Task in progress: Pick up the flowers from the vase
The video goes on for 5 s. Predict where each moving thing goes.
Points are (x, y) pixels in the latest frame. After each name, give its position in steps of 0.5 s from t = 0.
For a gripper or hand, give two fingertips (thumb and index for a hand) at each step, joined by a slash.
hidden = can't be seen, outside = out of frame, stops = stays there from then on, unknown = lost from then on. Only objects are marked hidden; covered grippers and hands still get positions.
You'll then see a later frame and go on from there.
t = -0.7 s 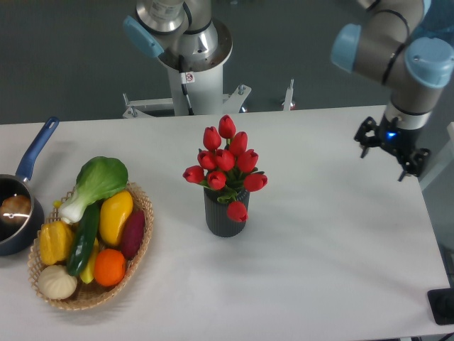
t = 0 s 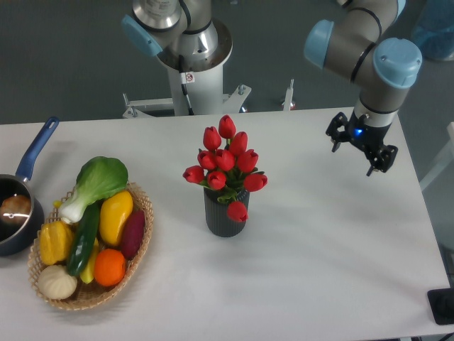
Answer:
gripper: (371, 172)/(339, 150) (347, 148)/(313, 128) (293, 164)/(260, 139) (262, 178)/(231, 151) (250, 177)/(220, 149) (244, 174)/(213, 146) (238, 175)/(213, 152) (232, 171)/(221, 161) (230, 169)/(224, 163) (229, 165)/(227, 163) (231, 161)/(229, 160)

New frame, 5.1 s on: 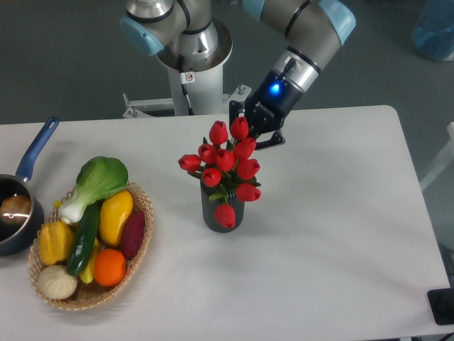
red tulip bouquet: (223, 166) (227, 153) (231, 146) (231, 136) (224, 118) (236, 104) (282, 93) (320, 110) (341, 140) (330, 174) (324, 191)
human hand: outside outside outside outside outside outside outside outside (145, 267)/(153, 261) (85, 291)/(96, 297) (80, 325)/(87, 319)
gripper: (232, 160)/(230, 159) (235, 147)/(233, 145) (236, 139)/(234, 138) (237, 131)/(236, 130) (230, 116)/(229, 116) (231, 99)/(230, 99) (259, 87)/(259, 87) (321, 92)/(321, 92) (326, 117)/(326, 117) (327, 148)/(327, 148) (341, 151)/(341, 151)

